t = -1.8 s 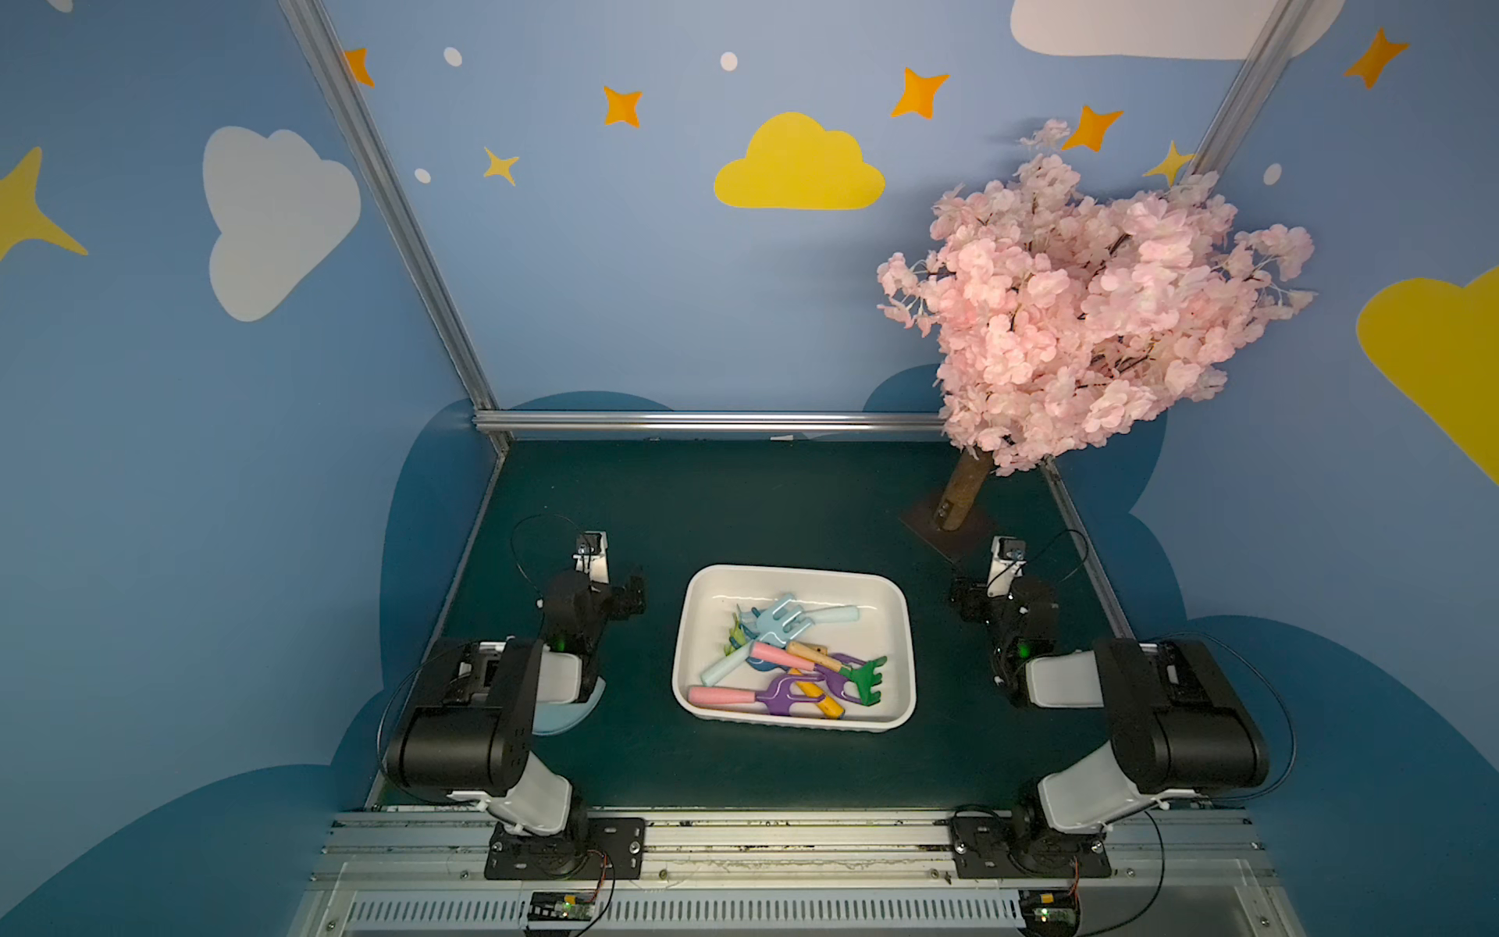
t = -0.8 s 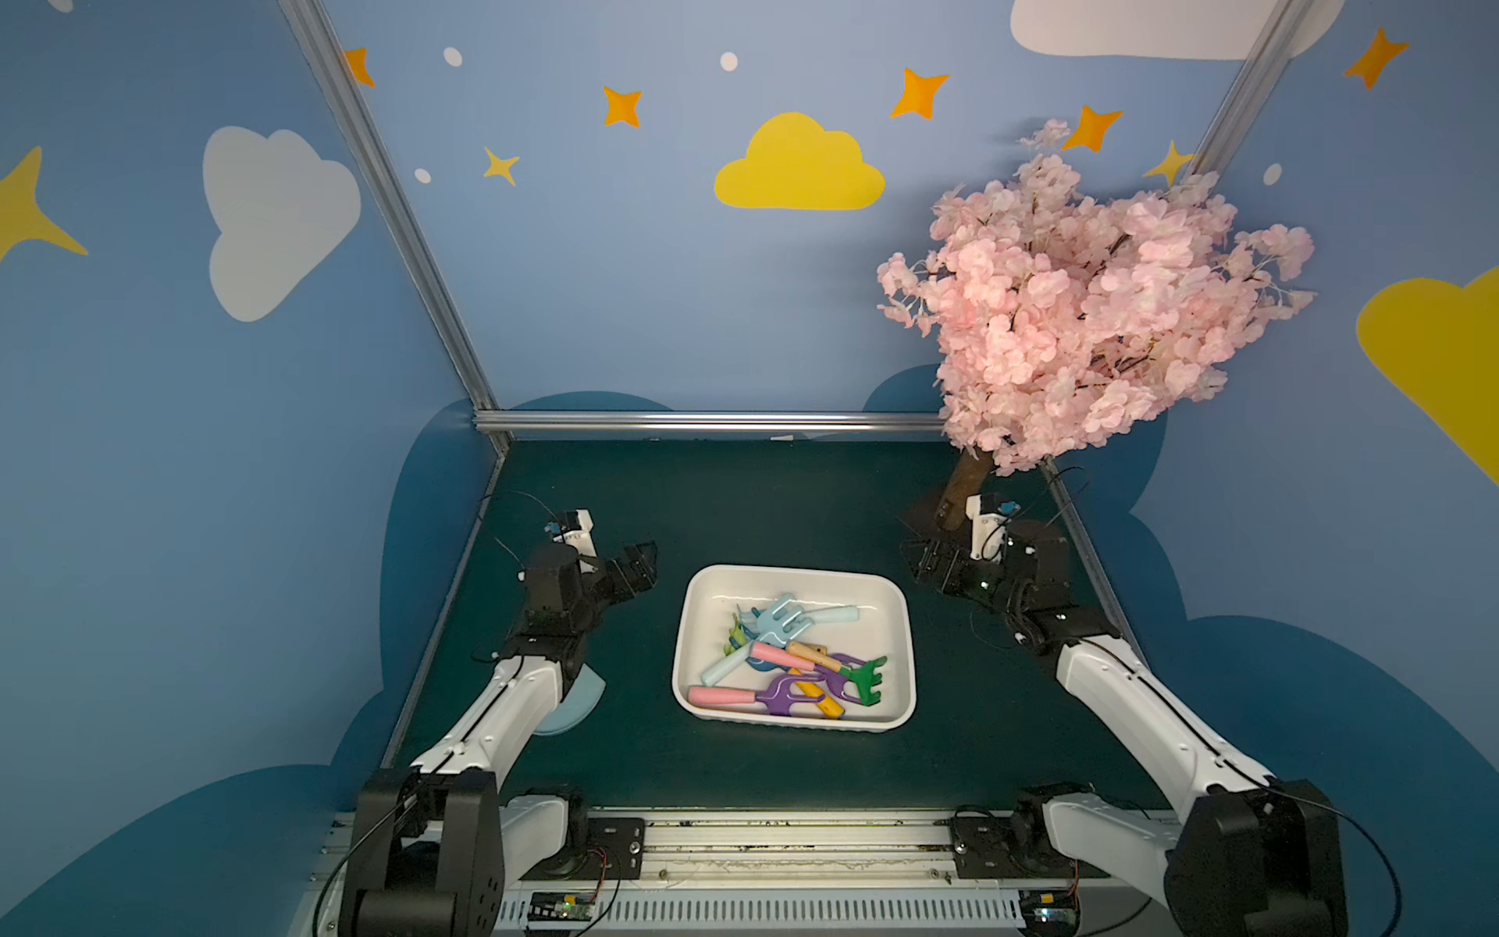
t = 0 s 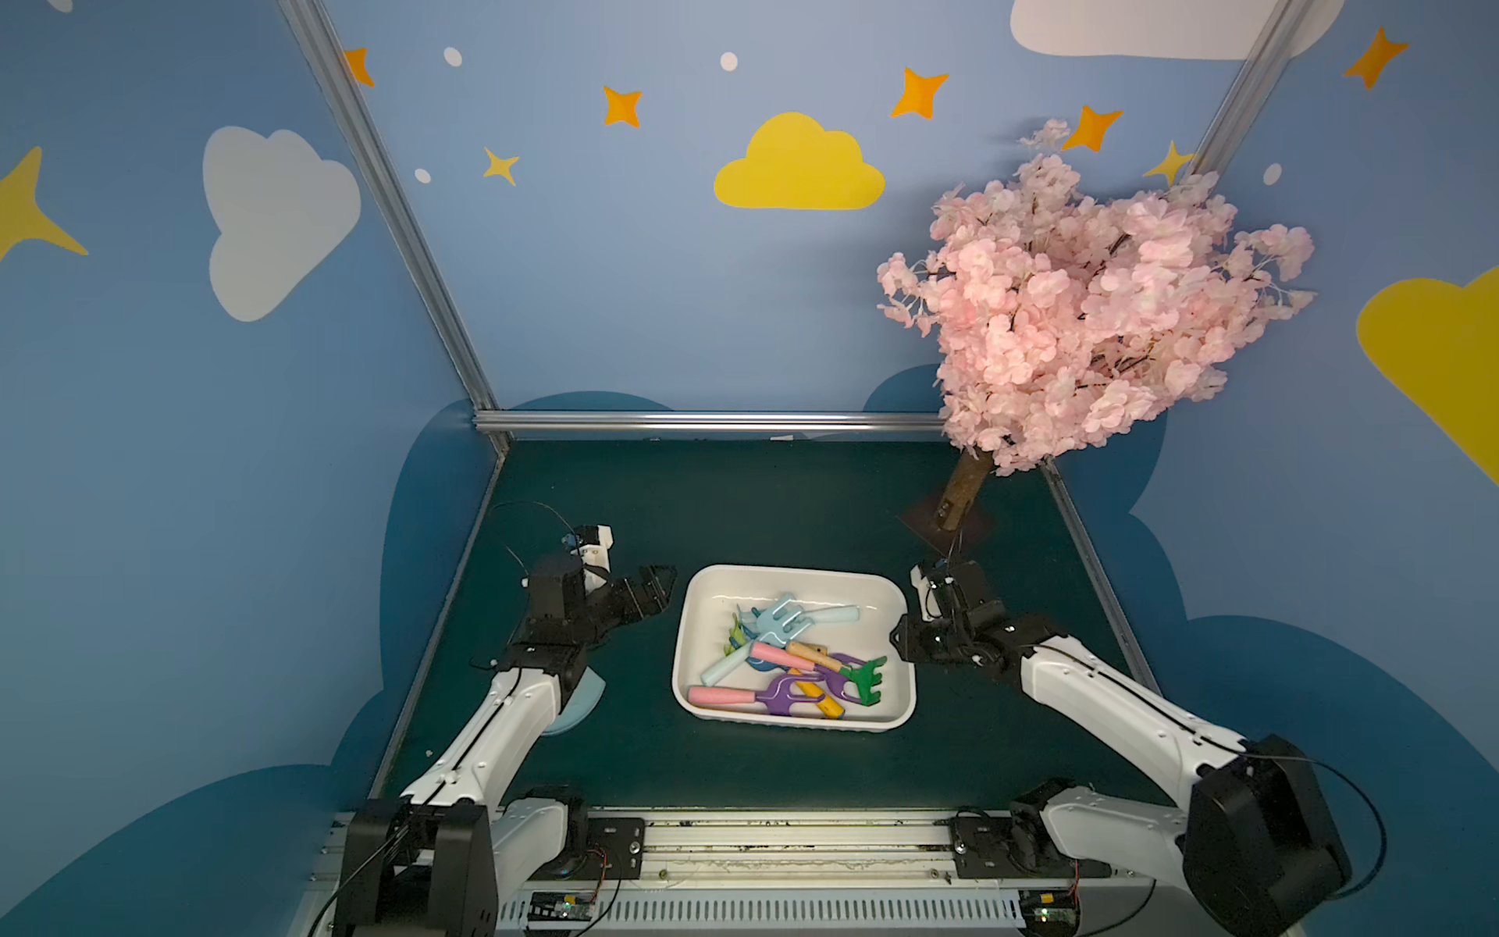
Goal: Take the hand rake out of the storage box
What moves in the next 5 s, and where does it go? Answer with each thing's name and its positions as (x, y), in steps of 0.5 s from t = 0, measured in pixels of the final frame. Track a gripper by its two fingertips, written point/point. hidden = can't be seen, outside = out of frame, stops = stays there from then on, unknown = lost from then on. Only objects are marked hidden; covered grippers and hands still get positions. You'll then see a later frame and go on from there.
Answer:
white storage box: (794, 647) (787, 626) (771, 560) (767, 519) (768, 511) (766, 508) (762, 499) stops
green rake with wooden handle: (841, 668) (831, 644) (815, 577) (809, 535) (810, 527) (809, 523) (804, 513) stops
purple fork with pink handle: (759, 698) (754, 678) (741, 603) (739, 559) (740, 550) (739, 547) (736, 535) stops
purple rake with pink handle: (815, 670) (808, 648) (794, 578) (790, 535) (792, 527) (790, 524) (786, 515) stops
left gripper: (672, 569)/(665, 602) (663, 582)/(656, 617) (657, 583)/(650, 621) (657, 580)/(653, 616) (663, 575)/(658, 610) (664, 576)/(659, 612) (668, 575)/(663, 612) (694, 562)/(690, 597) (724, 543)/(722, 577) (667, 565)/(668, 602) (663, 577)/(663, 614)
right gripper: (892, 630)/(904, 658) (878, 593)/(883, 623) (854, 527)/(858, 555) (846, 490)/(852, 517) (852, 494)/(858, 520) (854, 506)/(858, 533) (846, 495)/(851, 523) (848, 501)/(854, 530) (840, 523)/(850, 553) (772, 510)/(786, 537) (775, 491)/(789, 514)

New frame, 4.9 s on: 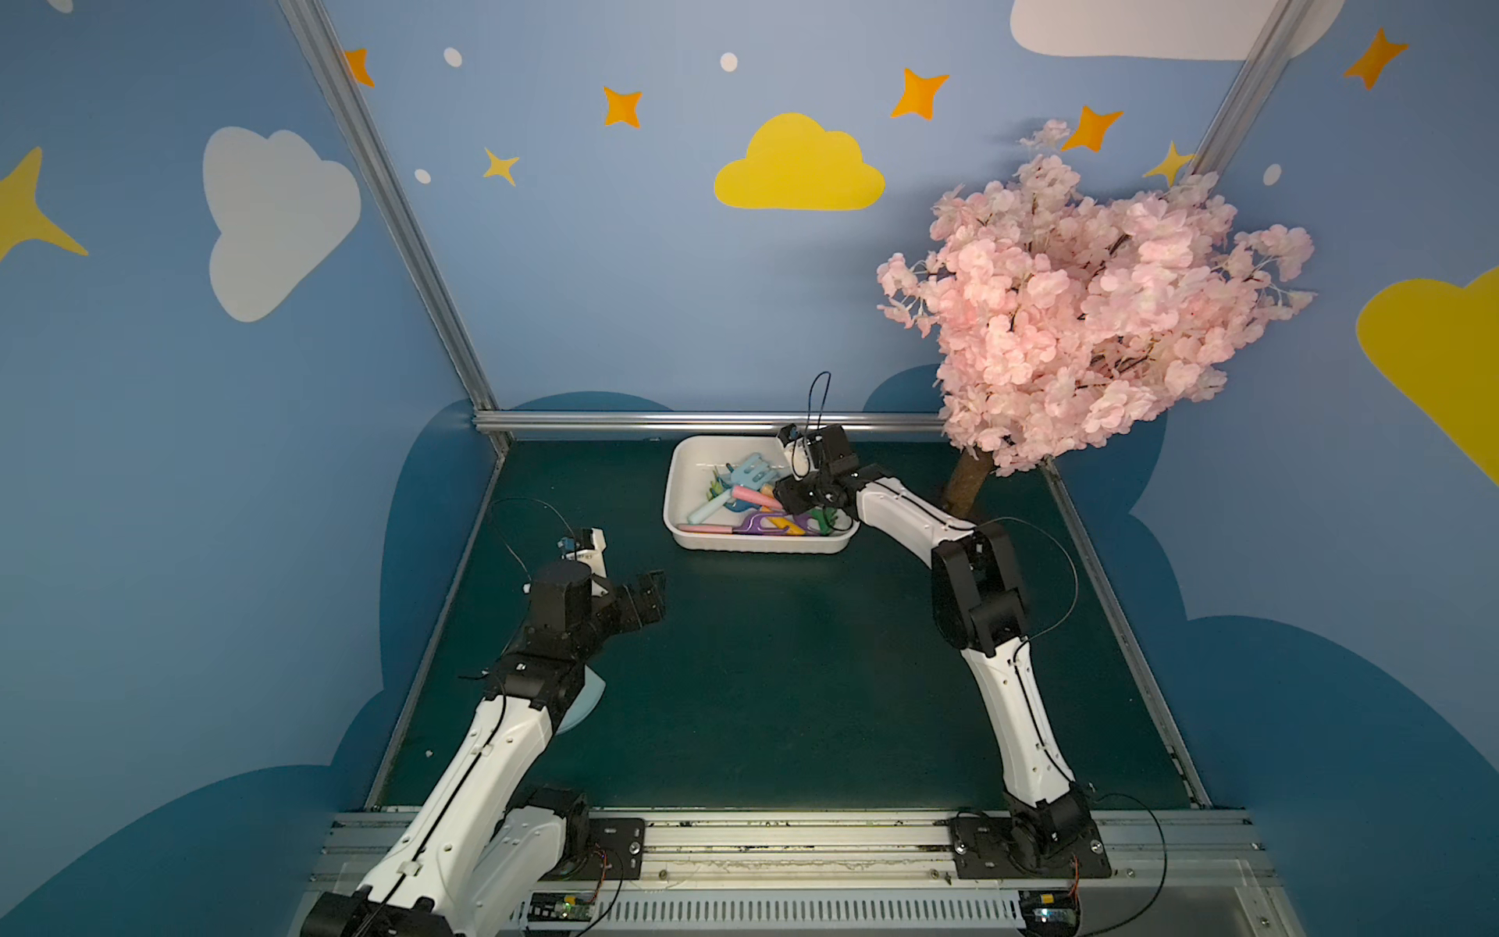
green rake with wooden handle: (803, 508) (803, 508) (803, 508) (801, 508) (797, 508) (800, 506) (805, 555) (799, 629) stops
left gripper: (663, 576)/(663, 614) (665, 579)/(665, 616) (668, 574)/(668, 614) (668, 574)/(668, 614) (668, 574)/(668, 614) (665, 579)/(665, 617) (670, 582)/(669, 622) (692, 586)/(687, 625) (721, 598)/(710, 633) (765, 618)/(748, 644) (803, 637)/(780, 652)
right gripper: (775, 490)/(789, 513) (775, 494)/(789, 518) (775, 494)/(789, 518) (781, 496)/(793, 516) (780, 498)/(792, 515) (782, 501)/(794, 515) (788, 557)/(805, 570) (783, 637)/(803, 649) (802, 635)/(824, 651) (845, 624)/(864, 649) (883, 609)/(899, 643)

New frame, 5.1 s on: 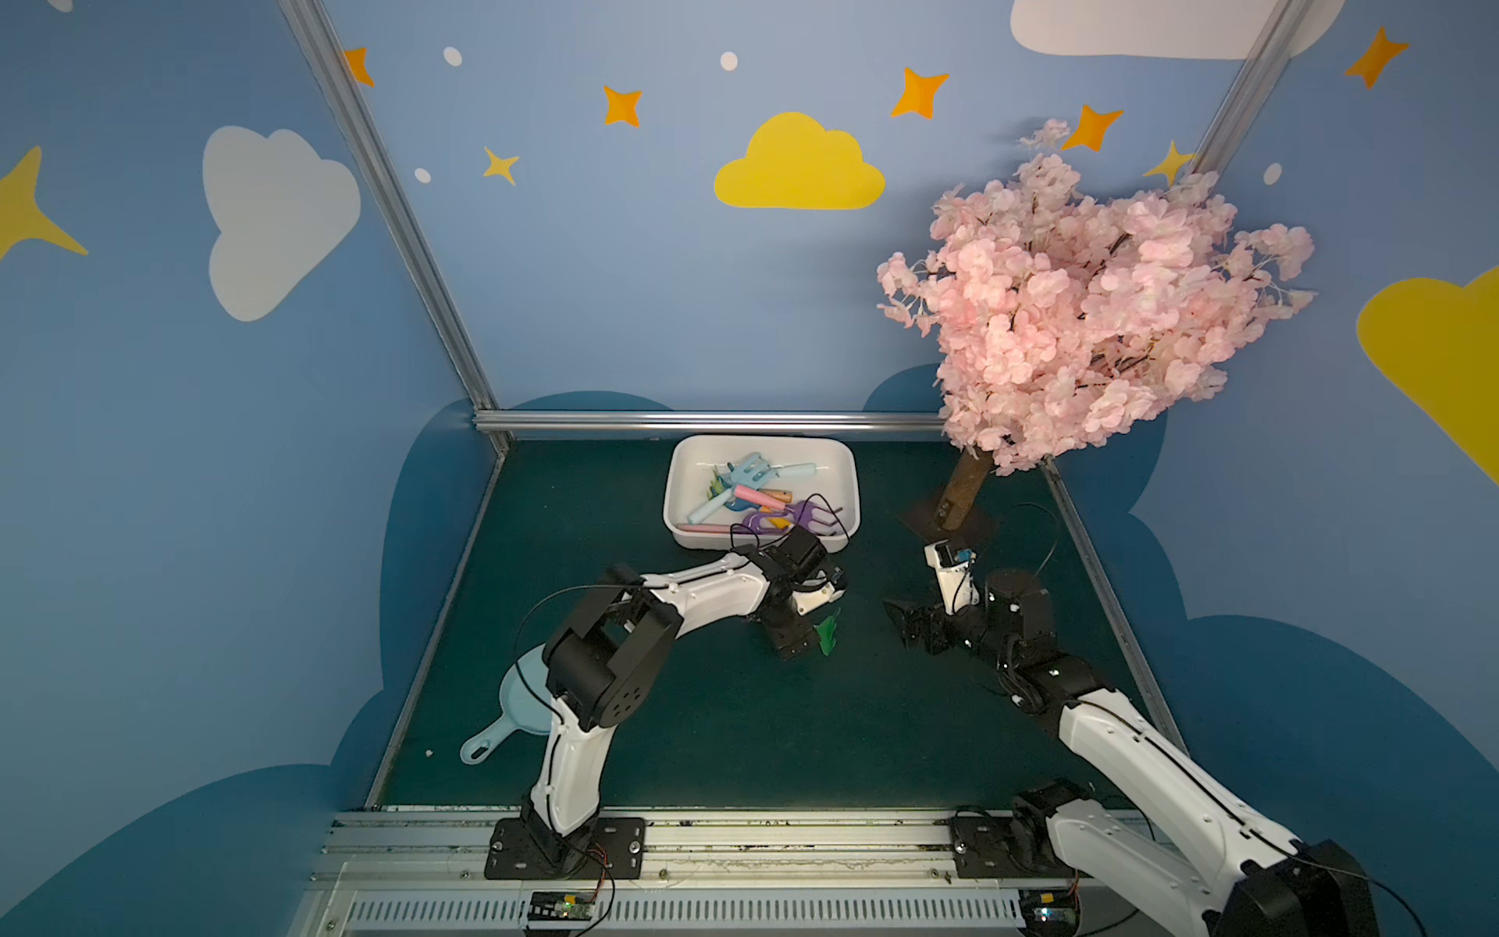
green rake with wooden handle: (796, 628) (771, 624) (679, 600) stops
left gripper: (808, 640)/(785, 654) (779, 630)/(755, 640) (700, 616)/(672, 614) (697, 610)/(666, 610) (699, 609)/(668, 609) (700, 606)/(674, 619) (690, 599)/(688, 639) (696, 594)/(694, 634) (698, 578)/(696, 620) (699, 565)/(697, 608) (700, 565)/(698, 606)
right gripper: (888, 607)/(904, 642) (896, 603)/(910, 640) (913, 597)/(921, 635) (910, 594)/(919, 631) (902, 593)/(912, 630) (866, 572)/(879, 609) (792, 515)/(809, 547) (774, 508)/(792, 536) (783, 501)/(799, 526) (783, 494)/(798, 519) (772, 497)/(788, 520)

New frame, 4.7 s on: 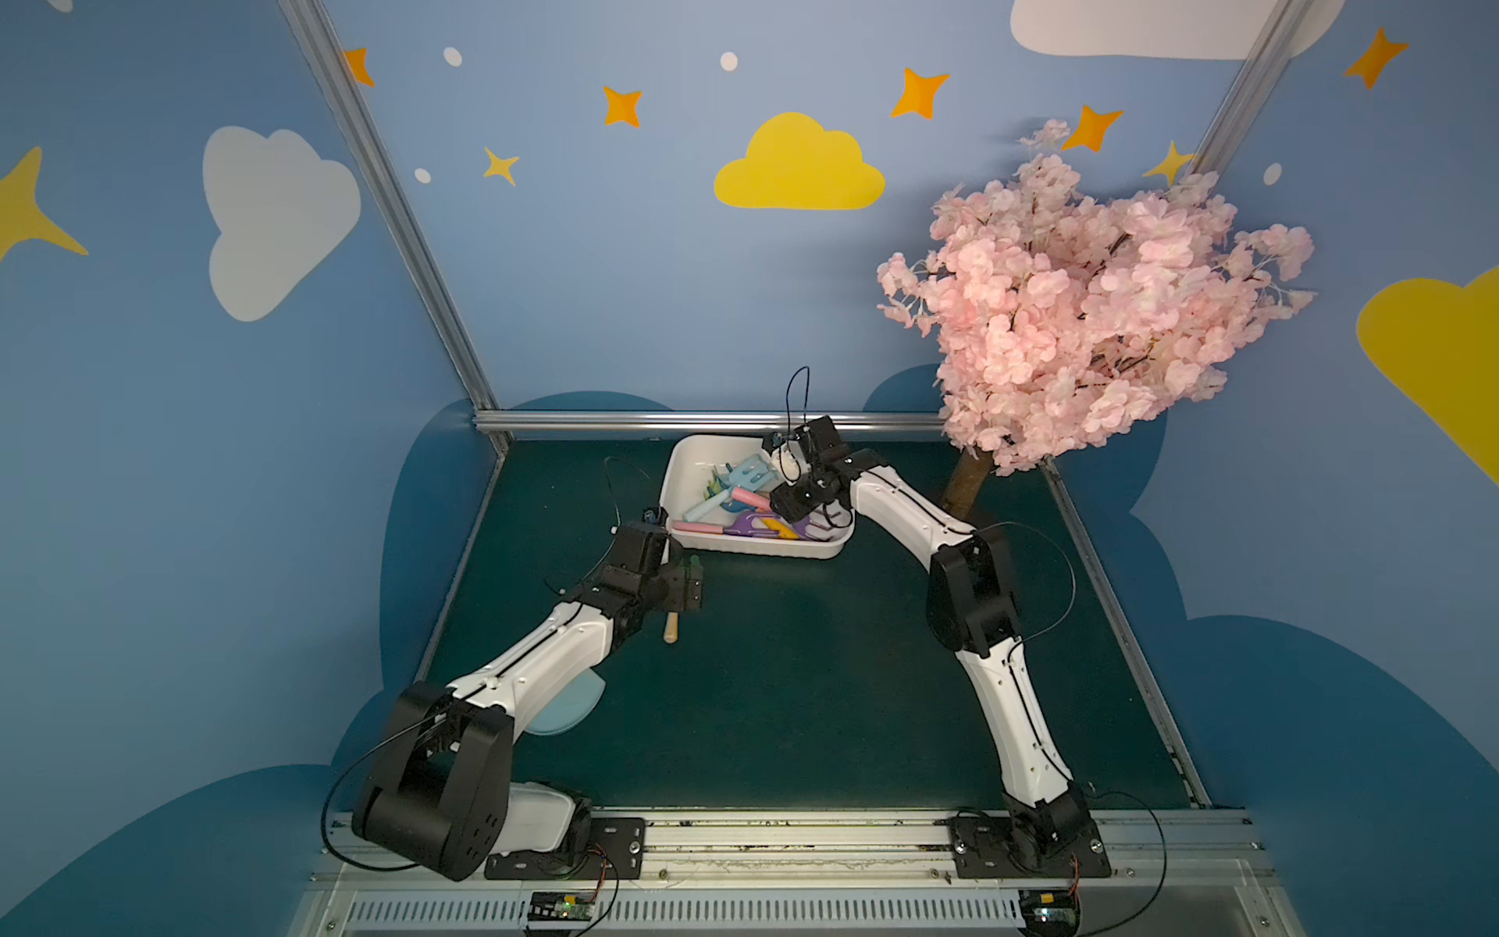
purple fork with pink handle: (728, 529) (728, 529) (728, 529) (728, 529) (743, 519) (765, 504) (784, 567) (787, 614) (780, 637) (780, 637) (770, 631)
left gripper: (700, 565)/(698, 607) (700, 565)/(698, 605) (700, 565)/(698, 604) (698, 567)/(696, 609) (700, 560)/(696, 599) (698, 546)/(694, 585) (712, 545)/(704, 585) (736, 575)/(722, 612) (764, 628)/(739, 657) (782, 658)/(759, 682) (772, 644)/(748, 661)
right gripper: (773, 497)/(789, 520) (771, 497)/(787, 520) (773, 499)/(789, 522) (775, 511)/(789, 529) (784, 494)/(794, 513) (808, 478)/(817, 498) (830, 530)/(843, 549) (827, 566)/(845, 584) (814, 581)/(835, 599) (848, 562)/(864, 586) (864, 556)/(881, 584)

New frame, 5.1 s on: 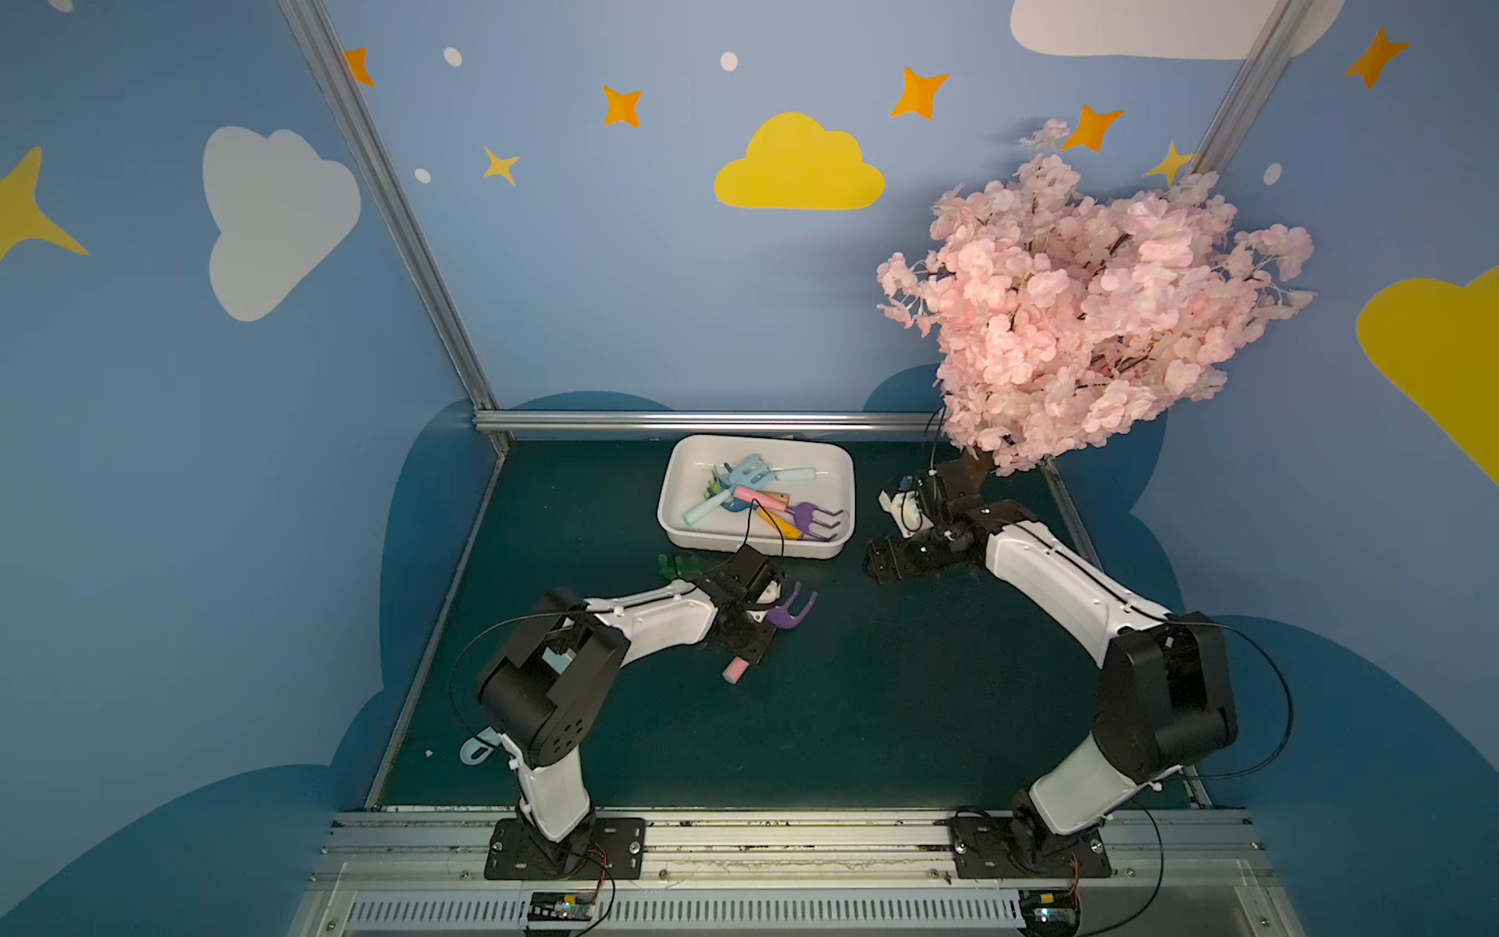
purple fork with pink handle: (768, 630) (737, 626) (731, 611) stops
left gripper: (771, 642)/(747, 658) (749, 651)/(721, 649) (747, 632)/(714, 632) (748, 620)/(715, 625) (734, 585)/(726, 617) (718, 561)/(715, 599) (725, 556)/(719, 593) (730, 542)/(720, 578) (725, 535)/(714, 571) (714, 543)/(706, 580) (703, 550)/(697, 589)
right gripper: (867, 555)/(883, 583) (871, 550)/(885, 579) (867, 550)/(881, 578) (847, 537)/(860, 568) (794, 510)/(810, 543) (774, 512)/(792, 540) (762, 506)/(781, 529) (762, 502)/(778, 521) (772, 501)/(787, 517) (783, 500)/(799, 516) (794, 499)/(812, 516)

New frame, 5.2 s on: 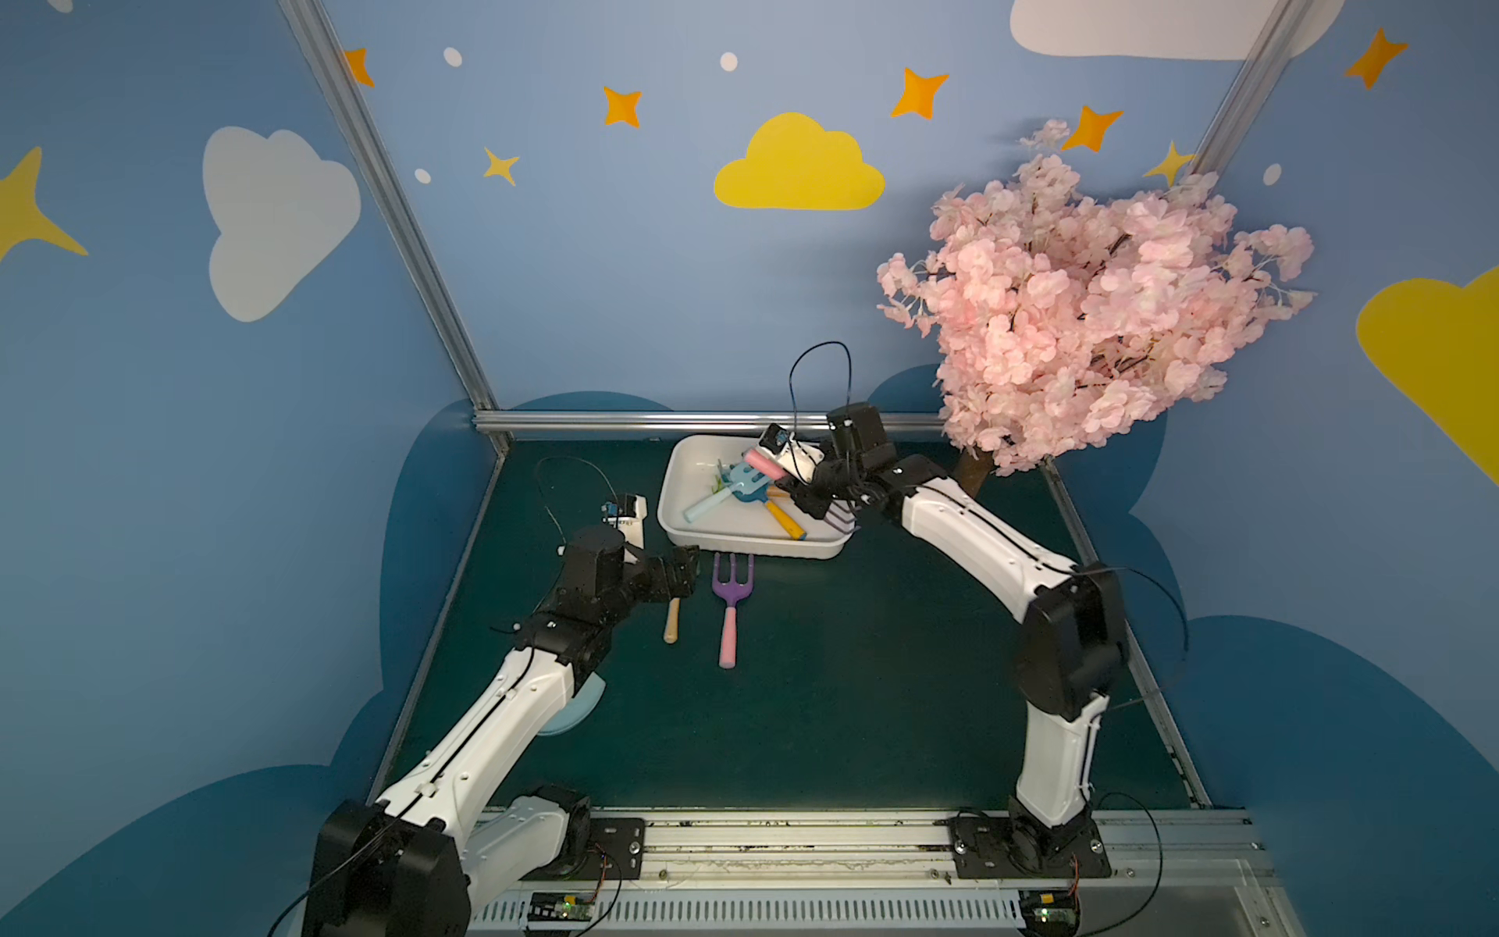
purple rake with pink handle: (801, 490) (844, 640) (830, 634) (827, 632) (827, 631) (828, 635) (820, 634) (792, 618) (780, 609) stops
left gripper: (698, 553)/(693, 593) (703, 564)/(698, 604) (722, 578)/(713, 618) (752, 594)/(728, 628) (819, 637)/(789, 662) (834, 644)/(807, 664) (829, 642)/(803, 653) (812, 639)/(780, 634) (799, 612)/(765, 616) (781, 562)/(761, 582) (768, 525)/(759, 558)
right gripper: (799, 499)/(817, 515) (851, 647)/(871, 660) (829, 641)/(852, 651) (826, 621)/(855, 636) (902, 567)/(912, 601) (927, 555)/(930, 594) (933, 556)/(935, 596) (934, 558)/(938, 597) (927, 560)/(933, 599) (897, 568)/(908, 605) (876, 574)/(890, 609)

